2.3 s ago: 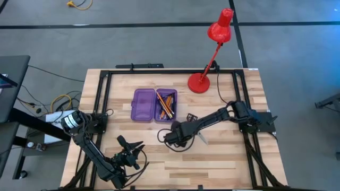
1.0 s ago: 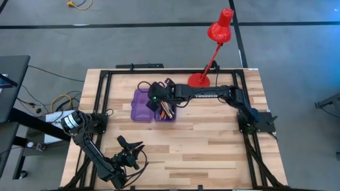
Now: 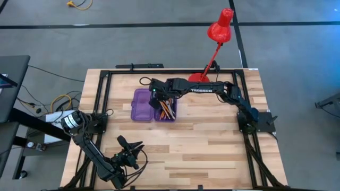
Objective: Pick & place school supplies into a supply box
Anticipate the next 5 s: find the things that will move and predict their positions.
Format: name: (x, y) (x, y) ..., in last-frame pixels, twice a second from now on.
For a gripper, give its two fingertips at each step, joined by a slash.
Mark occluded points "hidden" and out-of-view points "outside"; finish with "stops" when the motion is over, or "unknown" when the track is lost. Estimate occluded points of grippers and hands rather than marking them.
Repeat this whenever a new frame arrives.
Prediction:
robot's left gripper: (143, 142)/(144, 144) (143, 142)/(144, 144) (143, 142)/(144, 144) (142, 142)/(144, 144) (142, 141)/(143, 144) (141, 136)/(143, 139) (143, 131)/(145, 133) (146, 131)/(148, 134) (156, 141)/(157, 144) (168, 170)/(166, 173) (183, 109)/(182, 113)
robot's right gripper: (157, 95)/(157, 95) (156, 97)/(158, 95) (155, 99)/(157, 97) (156, 101)/(157, 99) (161, 100)/(163, 98) (159, 100)/(161, 98) (162, 100)/(163, 97) (167, 95)/(168, 92) (173, 108)/(174, 104) (183, 117)/(184, 113) (193, 123)/(195, 119)

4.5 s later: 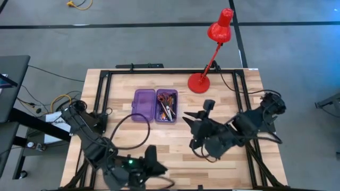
robot's left gripper: (168, 170)/(166, 173) (183, 109)/(182, 113) (153, 70)/(153, 73) (141, 80)/(141, 83) (136, 86)/(135, 89) (134, 91)/(134, 93) (135, 99)/(136, 102) (134, 93)/(135, 95) (131, 97)/(132, 100) (129, 102)/(130, 105) (130, 103)/(130, 106)
robot's right gripper: (183, 117)/(184, 113) (193, 123)/(195, 119) (212, 92)/(213, 88) (208, 99)/(207, 95) (185, 97)/(183, 93) (176, 97)/(175, 94) (173, 103)/(173, 100) (177, 99)/(177, 97) (181, 102)/(181, 100) stops

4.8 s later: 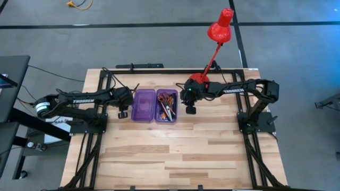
purple plastic supply box: (155, 106) (155, 106) (155, 106) (158, 106) (160, 106) (160, 106) (160, 105) (160, 105) (160, 105) (161, 104) (163, 104)
robot's left gripper: (128, 103)/(129, 106) (131, 105)/(130, 108) (134, 104)/(134, 106) (136, 104)/(136, 106) (139, 103)/(139, 105) (139, 103)/(139, 106) (139, 103)/(139, 105) (139, 99)/(138, 102) (140, 100)/(140, 102) (142, 98)/(141, 101) (145, 97)/(145, 100)

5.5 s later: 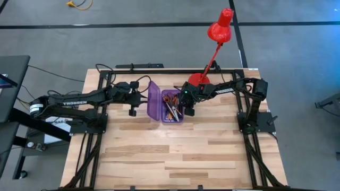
robot's left gripper: (148, 98)/(148, 101) (152, 99)/(152, 101) (163, 100)/(163, 103) (167, 105)/(166, 107) (166, 106)/(166, 109) (162, 112)/(161, 114) (163, 110)/(162, 113) (138, 105)/(137, 108) (130, 105)/(129, 108) (133, 110)/(132, 113) (132, 117)/(131, 120)
robot's right gripper: (182, 106)/(183, 104) (182, 106)/(182, 104) (182, 107)/(182, 104) (181, 105)/(181, 102) (181, 97)/(181, 94) (177, 102)/(177, 99) (179, 100)/(179, 97) (193, 103)/(193, 99) (203, 102)/(203, 98) (205, 106)/(205, 103) (201, 113)/(201, 110)

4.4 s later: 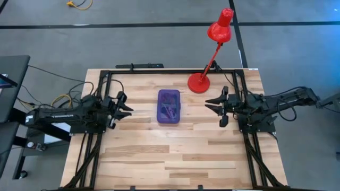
robot's left gripper: (133, 110)/(132, 112) (132, 116)/(131, 119) (133, 119)/(132, 122) (134, 120)/(133, 123) (134, 123)/(133, 125) (129, 123)/(127, 125) (126, 123)/(124, 126) (126, 124)/(124, 126) (127, 128)/(125, 130) (130, 124)/(129, 127) (131, 123)/(130, 126)
robot's right gripper: (205, 105)/(205, 102) (201, 112)/(201, 109) (200, 115)/(200, 111) (203, 112)/(203, 109) (205, 110)/(206, 107) (208, 106)/(209, 103) (214, 106)/(214, 103) (214, 111)/(214, 108) (213, 109)/(213, 106) stops

